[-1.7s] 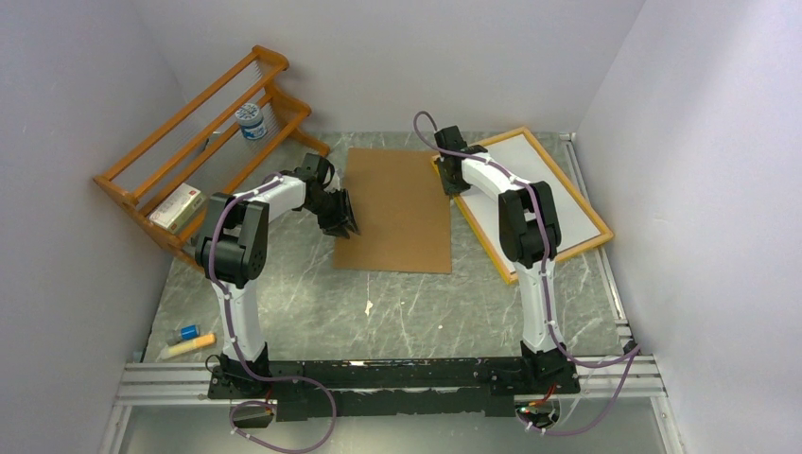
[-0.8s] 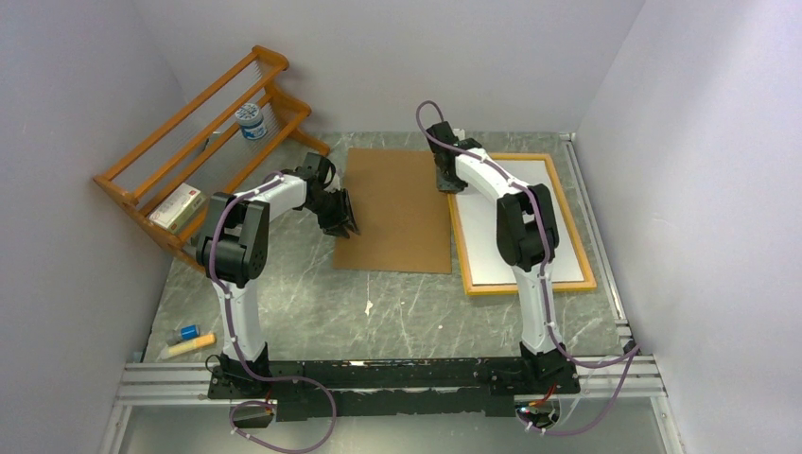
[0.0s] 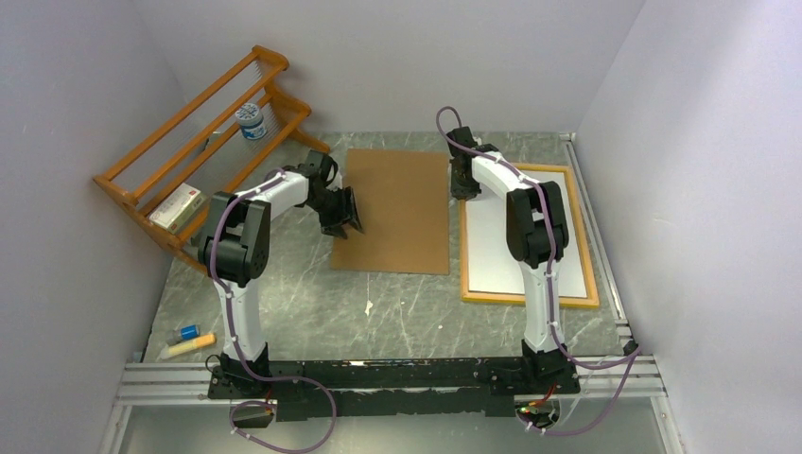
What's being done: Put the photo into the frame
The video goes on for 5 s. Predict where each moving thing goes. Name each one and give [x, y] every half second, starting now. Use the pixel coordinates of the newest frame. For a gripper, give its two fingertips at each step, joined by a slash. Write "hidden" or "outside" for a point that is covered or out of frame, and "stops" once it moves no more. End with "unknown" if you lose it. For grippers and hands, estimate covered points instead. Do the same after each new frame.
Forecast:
brown backing board: [393, 211] [393, 211] [392, 211] [392, 211] [392, 211] [392, 210] [392, 206] [403, 209] [419, 218] stops
robot's left gripper: [346, 237]/[361, 231] [325, 232]/[351, 221] [322, 231]/[348, 220] [323, 230]/[348, 218] [331, 226]/[352, 213] [336, 227]/[349, 216] [335, 227]/[348, 217] [346, 231]/[358, 223] [362, 240]/[375, 232] stops
robot's right gripper: [461, 199]/[465, 199] [450, 199]/[458, 200] [448, 194]/[462, 196] [427, 214]/[447, 219] [425, 224]/[450, 230] [423, 221]/[447, 229] [424, 202]/[445, 210] [438, 209]/[458, 217] [457, 222]/[478, 229] [460, 222]/[482, 229] [455, 217]/[474, 223]

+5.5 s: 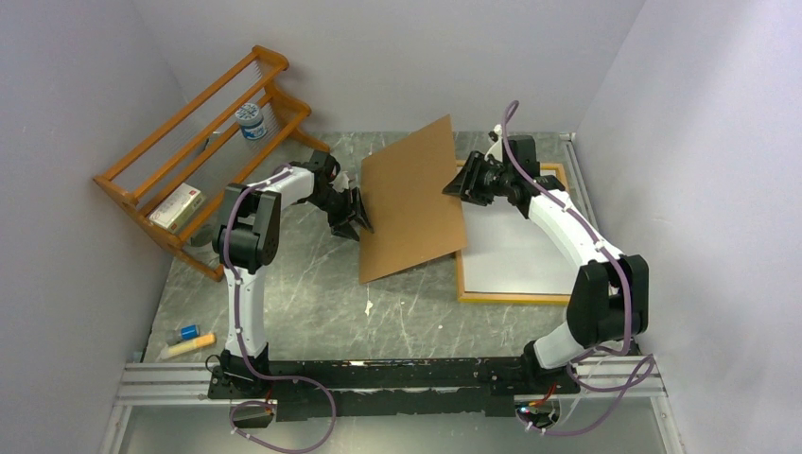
brown backing board: [411, 202] [407, 200] [407, 194] [412, 185] [413, 177] [418, 169] [422, 159] [418, 149] [377, 129] [361, 124] [350, 122]
robot's left gripper: [359, 240]/[373, 232] [357, 240]/[371, 232] [335, 236]/[359, 229] [359, 216]/[380, 230] [375, 224]/[388, 245] [378, 216]/[379, 218] [374, 208]/[374, 208] [373, 200]/[373, 200] [346, 168]/[346, 168] [330, 154]/[330, 154] [321, 147]/[321, 147]
robot's right gripper: [444, 191]/[453, 196] [440, 192]/[443, 193] [445, 183]/[445, 183] [447, 172]/[447, 172] [444, 168]/[444, 168] [447, 165]/[448, 166] [435, 145]/[450, 171] [469, 145]/[488, 167] [460, 207]/[477, 217] [451, 236]/[462, 239] [452, 233]/[463, 235]

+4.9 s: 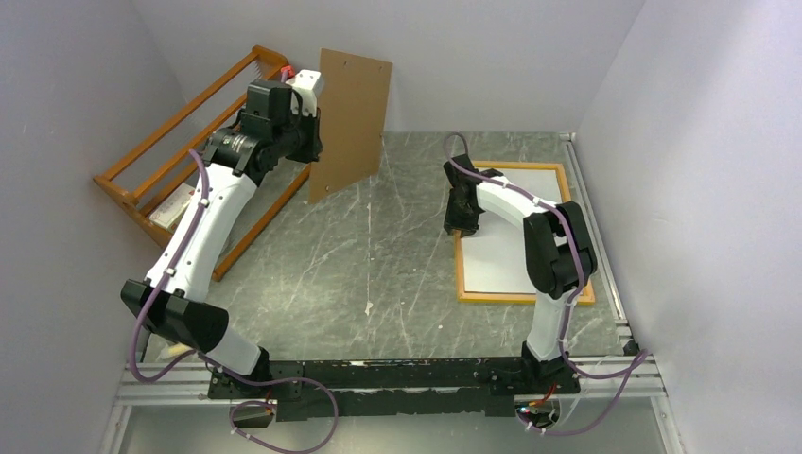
wooden picture frame: [516, 232] [516, 232] [516, 232] [492, 237] [460, 239] [440, 239] stops
white photo sheet: [516, 232] [516, 232] [516, 232] [492, 237] [460, 239] [440, 239] stops
brown backing board: [350, 122] [350, 122] [350, 122] [350, 122] [350, 122] [349, 121] [349, 122] [347, 128] [327, 156] [328, 169] [363, 176]
robot's left gripper: [321, 147]/[321, 147] [321, 146]/[321, 146] [321, 146]/[321, 146] [321, 146]/[321, 146] [319, 146]/[319, 146] [319, 146]/[319, 146] [319, 144]/[319, 144] [312, 150]/[312, 150] [302, 123]/[302, 123] [316, 134]/[316, 134] [336, 146]/[336, 146]
robot's right gripper: [451, 233]/[461, 235] [455, 233]/[465, 235] [451, 237]/[462, 238] [435, 242]/[440, 242] [395, 247]/[400, 247] [378, 243]/[382, 243] [361, 239]/[383, 242] [394, 150]/[426, 147] [384, 101]/[415, 90] [395, 162]/[418, 148] [423, 162]/[437, 138]

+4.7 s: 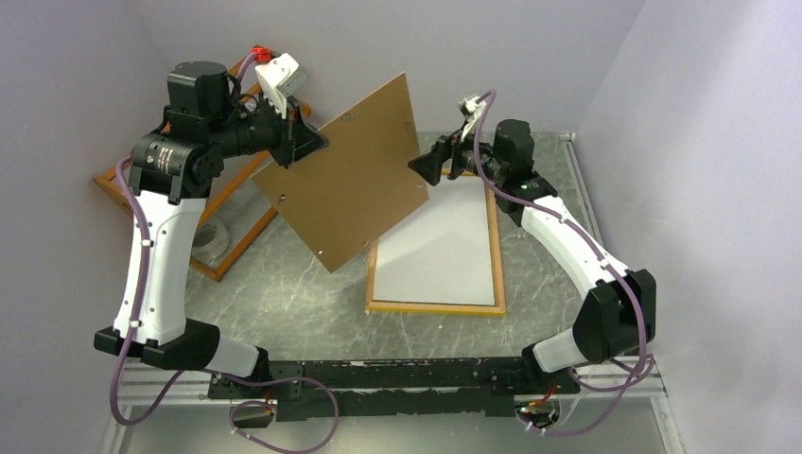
brown backing board: [348, 174] [377, 177] [378, 181] [411, 176] [438, 176] [439, 198] [441, 220] [435, 225] [430, 226] stops
robot's left gripper: [327, 140]/[327, 140] [339, 144]/[339, 144] [330, 134]/[335, 142] [268, 108]/[310, 123] [279, 133]/[316, 138] [327, 196]/[355, 193] [347, 232]/[368, 223] [357, 238]/[370, 231] [361, 236]/[372, 230] [361, 237]/[369, 233] [362, 236]/[366, 234]
robot's right gripper: [408, 163]/[430, 147] [426, 175]/[432, 152] [431, 188]/[431, 187] [442, 176]/[442, 175] [467, 172]/[467, 172] [476, 198]/[476, 199] [469, 206]/[470, 207] [460, 214]/[461, 214] [455, 216]/[456, 217] [452, 214]/[452, 215] [450, 212]/[450, 212]

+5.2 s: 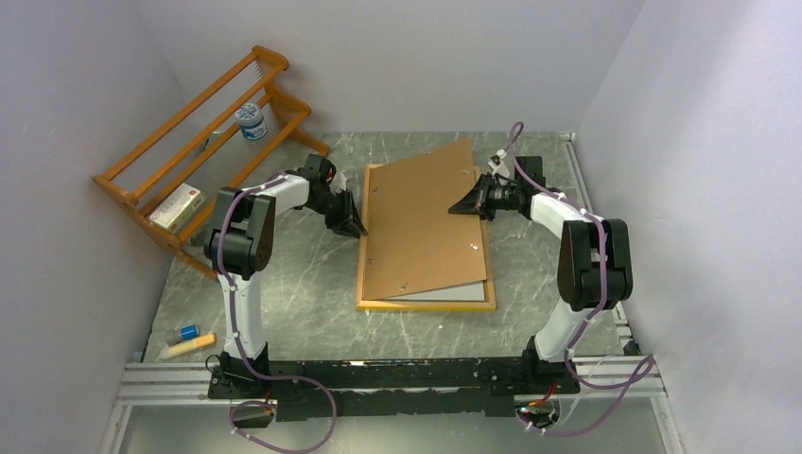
robot's right gripper: [450, 210]/[450, 210] [447, 209]/[453, 216] [454, 205]/[475, 219] [468, 228]/[496, 238] [465, 238]/[494, 247] [465, 202]/[492, 212] [461, 197]/[486, 201] [463, 204]/[484, 205] [469, 200]/[487, 201] [473, 199]/[483, 200] [476, 199]/[481, 200]

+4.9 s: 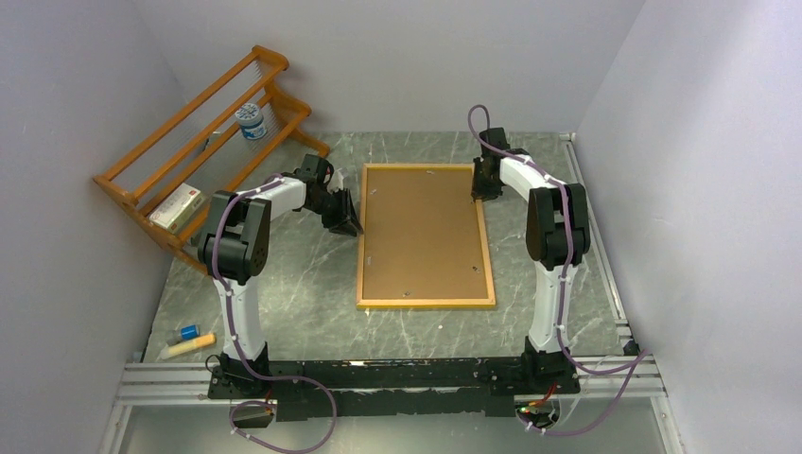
robot's left gripper: [357, 234]/[363, 232] [356, 232]/[363, 229] [350, 235]/[367, 228] [346, 250]/[362, 243] [348, 253]/[362, 246] [348, 253]/[362, 247] [348, 254]/[362, 247] [345, 253]/[361, 245] [352, 261]/[353, 261] stops
robot's right gripper: [475, 199]/[481, 200] [472, 200]/[486, 203] [468, 243]/[492, 248] [471, 269]/[497, 274] [477, 268]/[491, 271] [477, 267]/[490, 270] [478, 268]/[486, 269] [470, 257]/[488, 262] [418, 245]/[425, 247] [375, 256]/[380, 258] [363, 256]/[367, 257]

